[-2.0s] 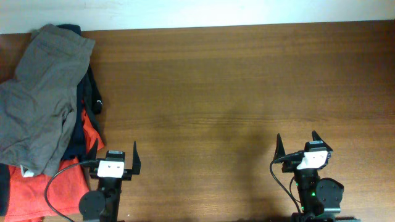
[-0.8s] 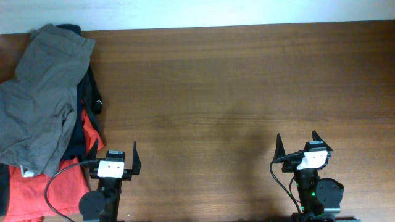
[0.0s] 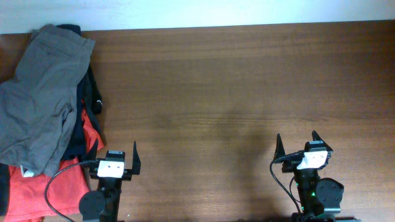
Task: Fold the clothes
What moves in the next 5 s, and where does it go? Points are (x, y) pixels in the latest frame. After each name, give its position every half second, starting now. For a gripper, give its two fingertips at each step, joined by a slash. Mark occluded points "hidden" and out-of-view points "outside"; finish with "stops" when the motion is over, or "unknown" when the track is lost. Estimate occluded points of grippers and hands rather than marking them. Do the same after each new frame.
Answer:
gray shorts: (42, 102) (42, 102) (42, 102) (42, 102) (42, 102) (42, 102) (42, 102) (47, 101) (58, 97) (115, 85) (169, 92)
robot's left gripper: (97, 140)/(132, 143) (96, 141)/(131, 143) (95, 141)/(130, 143) (91, 136)/(128, 136) (85, 83)/(124, 84) (88, 65)/(122, 66) (64, 72)/(94, 70) (63, 83)/(77, 82) (72, 80)/(72, 80) (149, 28)/(149, 28) (212, 62)/(212, 62)
robot's right gripper: (279, 135)/(312, 132) (279, 135)/(312, 132) (278, 135)/(310, 132) (288, 129)/(322, 126) (285, 95)/(319, 95) (266, 83)/(293, 86) (266, 92)/(294, 93) (267, 92)/(293, 93) (270, 90)/(294, 90) (297, 78)/(319, 83) (314, 81)/(335, 88)

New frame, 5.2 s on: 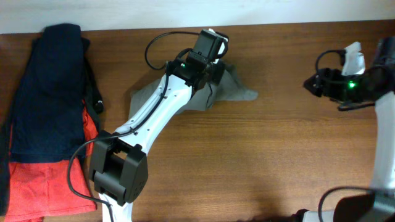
gray shorts: (191, 94) (191, 94) (190, 95) (195, 94) (231, 89) (253, 85) (253, 86) (253, 87) (256, 90) (260, 91) (250, 88)
robot's left gripper: (208, 63)/(216, 66) (171, 43)/(199, 51) (144, 47)/(172, 51) (147, 52)/(174, 56) (148, 50)/(174, 54) (129, 53)/(155, 54) (115, 61)/(140, 59) (146, 81)/(166, 82) (191, 104)/(206, 111) (219, 117)/(221, 119) (206, 98)/(206, 98)
robot's right gripper: (301, 85)/(319, 91) (253, 92)/(271, 95) (243, 105)/(258, 108) (249, 106)/(249, 106) (289, 42)/(309, 49) (243, 78)/(272, 78) (237, 108)/(255, 105) (262, 103)/(262, 103) (269, 99)/(271, 99) (268, 102)/(271, 102) (263, 98)/(267, 98)

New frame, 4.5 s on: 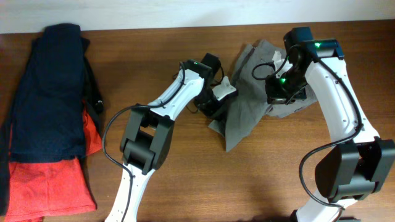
gray shorts: (260, 91) (249, 87) (194, 104) (192, 110) (200, 114) (202, 113) (204, 111) (246, 98) (287, 85) (261, 92) (266, 95)
robot's left gripper: (220, 118)/(221, 118) (205, 93)/(205, 93) (201, 60)/(201, 60) (204, 67)/(204, 67) (205, 64)/(205, 64) (203, 61)/(203, 61) (203, 60)/(203, 60) (177, 49)/(177, 49) (119, 31)/(119, 31) (179, 45)/(193, 51) (216, 44)/(229, 57)
robot's right gripper: (268, 102)/(271, 102) (263, 96)/(266, 97) (256, 76)/(264, 78) (233, 68)/(241, 71) (211, 74)/(222, 78) (212, 79)/(222, 83) (209, 80)/(209, 80) (247, 61)/(247, 61) (293, 52)/(293, 53) (276, 58)/(276, 58) (276, 60)/(276, 60)

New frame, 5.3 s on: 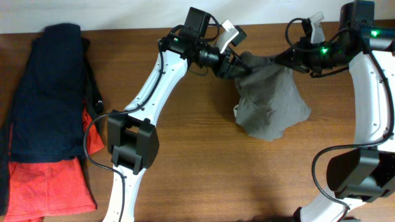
gray shorts: (270, 97) (251, 89) (231, 66) (226, 62) (220, 34) (211, 73) (210, 95) (212, 102) (213, 108) (227, 107) (251, 107)
robot's left gripper: (243, 63)/(250, 71) (222, 49)/(222, 49) (184, 28)/(184, 28) outside outside (145, 29)/(146, 29) (135, 59)/(158, 59) (154, 52)/(176, 55) (151, 47)/(174, 47) (159, 54)/(181, 55) (187, 96)/(207, 100)
robot's right gripper: (276, 60)/(276, 60) (274, 65)/(274, 66) (296, 59)/(296, 59) (338, 37)/(338, 37) (326, 3)/(326, 3) (300, 29)/(302, 29) (288, 56)/(301, 59) (274, 74)/(276, 74) (264, 92)/(264, 92) (280, 94)/(280, 94) (313, 96)/(314, 96)

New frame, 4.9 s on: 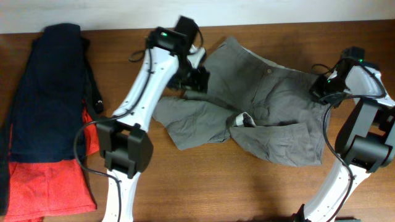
gray shorts: (251, 107) (251, 107) (252, 108) (247, 108) (242, 109) (242, 109) (242, 109) (250, 108) (269, 105) (289, 103) (295, 102)
robot's left gripper: (186, 90)/(206, 93) (183, 119)/(201, 122) (183, 145)/(183, 145) (169, 157)/(169, 157) (177, 101)/(177, 101) (122, 68)/(139, 64) (103, 68)/(123, 62) (114, 70)/(134, 65) (150, 83)/(168, 82) (128, 84)/(146, 79) (123, 81)/(141, 77)
robot's right gripper: (313, 99)/(313, 99) (312, 93)/(312, 93) (311, 92)/(311, 92) (311, 91)/(311, 92) (300, 80)/(302, 81) (226, 75)/(236, 73) (210, 98)/(221, 93) (217, 70)/(229, 67) (274, 63)/(296, 73) (277, 48)/(301, 58) (291, 56)/(322, 62)

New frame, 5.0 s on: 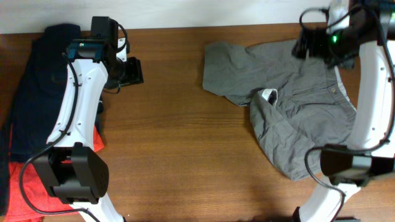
gray shorts: (295, 102) (295, 102) (295, 102) (281, 103) (281, 104) (281, 104) (281, 104) (280, 104) (280, 104) stops
robot's left gripper: (123, 81)/(141, 77) (122, 83)/(141, 81) (122, 81)/(141, 79) (121, 79)/(142, 77) (121, 78)/(142, 76) (120, 76)/(143, 74) (120, 76)/(143, 74) (120, 75)/(142, 73) (115, 74)/(137, 71) (119, 74)/(142, 71) (172, 91)/(192, 97)
robot's right gripper: (291, 56)/(322, 62) (271, 108)/(287, 107) (256, 117)/(257, 117) (200, 140)/(214, 136) (239, 119)/(256, 117) (264, 132)/(280, 134) (262, 130)/(277, 134) (265, 135)/(265, 135) (201, 151)/(210, 149) (219, 122)/(232, 122) (256, 110)/(270, 113)

